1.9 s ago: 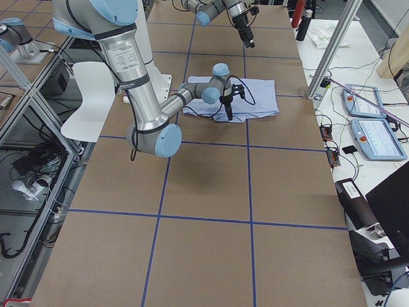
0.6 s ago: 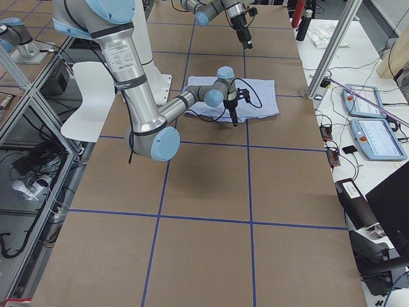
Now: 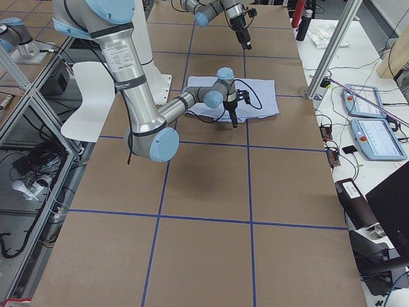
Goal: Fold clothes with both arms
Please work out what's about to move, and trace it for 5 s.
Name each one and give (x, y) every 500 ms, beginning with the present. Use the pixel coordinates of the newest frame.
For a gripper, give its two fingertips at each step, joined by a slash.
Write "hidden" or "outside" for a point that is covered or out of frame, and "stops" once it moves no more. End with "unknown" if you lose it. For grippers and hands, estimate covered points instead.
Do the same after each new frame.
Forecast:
robot's left gripper: (246, 49)/(251, 50) (246, 50)/(250, 50) (246, 50)/(250, 50) (246, 50)/(250, 50) (246, 51)/(250, 51) (239, 53)/(243, 54) (223, 59)/(226, 61) (204, 69)/(209, 73) (195, 73)/(199, 77) (192, 74)/(196, 79) (190, 75)/(193, 81)
robot's right gripper: (232, 117)/(235, 127) (232, 112)/(235, 122) (231, 115)/(234, 125) (232, 117)/(235, 127) (233, 120)/(236, 130) (232, 111)/(235, 121) (223, 97)/(225, 109) (217, 92)/(217, 104) (214, 90)/(214, 103) stops

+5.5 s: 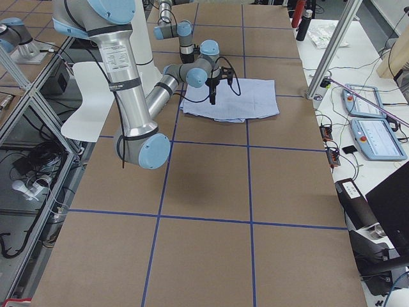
robot's right gripper: (214, 91)/(213, 104) (214, 91)/(213, 104) (214, 91)/(213, 104) (208, 89)/(204, 102) (197, 91)/(189, 101) (188, 95)/(179, 103) (187, 101)/(178, 109) stops

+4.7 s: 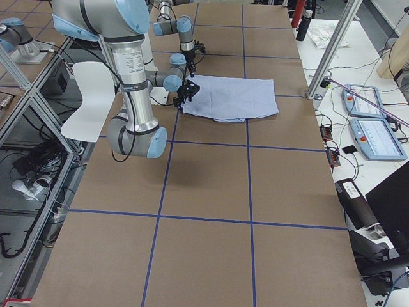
light blue striped shirt: (231, 98) (231, 98) (231, 98) (231, 98) (231, 98) (230, 97) (219, 95) (211, 93) (212, 92) (215, 91) (218, 91)
robot's left gripper: (193, 76)/(193, 76) (193, 76)/(193, 76) (193, 76)/(193, 76) (193, 76)/(193, 76) (193, 76)/(193, 76) (192, 73)/(192, 73) (183, 66)/(184, 66) (171, 62)/(171, 62) (177, 55)/(177, 55) (195, 49)/(195, 49) (210, 50)/(211, 50)
robot's right gripper: (190, 101)/(181, 110) (188, 102)/(179, 110) (187, 102)/(178, 111) (187, 103)/(181, 109) (187, 106)/(186, 106) (187, 99)/(187, 100) (179, 95)/(179, 95) (165, 86)/(165, 86) (179, 76)/(178, 76) (196, 72)/(196, 73) (211, 76)/(211, 77)

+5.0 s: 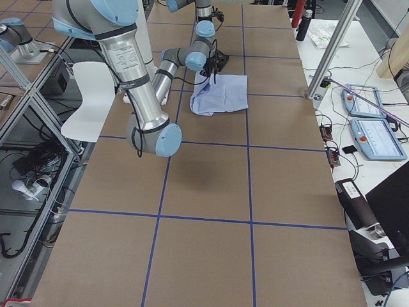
light blue striped shirt: (218, 91) (221, 91) (223, 91) (228, 91) (232, 93) stops
robot's left gripper: (209, 49)/(210, 49) (220, 56)/(220, 56) (230, 59)/(230, 59) (239, 64)/(239, 64) (243, 66)/(243, 66) (247, 65)/(248, 66) (251, 52)/(258, 55) (251, 43)/(257, 46) stops
robot's right gripper: (210, 76)/(209, 77) (221, 78)/(220, 79) (231, 84)/(230, 84) (236, 87)/(235, 87) (242, 91)/(241, 91) (245, 89)/(242, 93) (250, 78)/(242, 89) (240, 74)/(236, 86) (231, 82)/(227, 93) (217, 84)/(213, 96) (214, 87)/(211, 98)

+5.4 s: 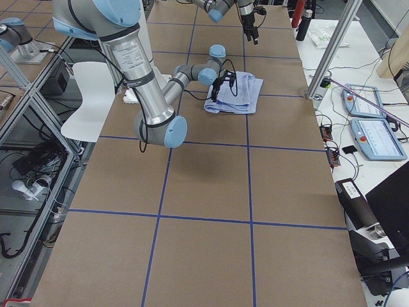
robot's left gripper: (251, 41)/(257, 44) (251, 41)/(257, 45) (251, 41)/(256, 44) (247, 31)/(249, 36) (250, 8)/(248, 15) outside outside outside outside outside outside
robot's right gripper: (218, 90)/(214, 101) (217, 96)/(214, 106) (221, 94)/(218, 105) (237, 95)/(235, 106) (244, 109)/(246, 121) (245, 140)/(250, 156) (240, 164)/(245, 183) (230, 179)/(233, 199) (218, 190)/(218, 211) (214, 190)/(213, 212) (210, 195)/(207, 218)

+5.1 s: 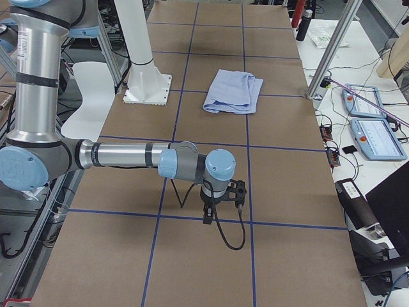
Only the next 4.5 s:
robot's right gripper: (209, 197)/(206, 219) (204, 202)/(201, 225) (205, 205)/(204, 228) (207, 205)/(206, 228) (207, 205)/(206, 228) (209, 205)/(208, 228) (213, 201)/(212, 224) (217, 197)/(215, 219) stops

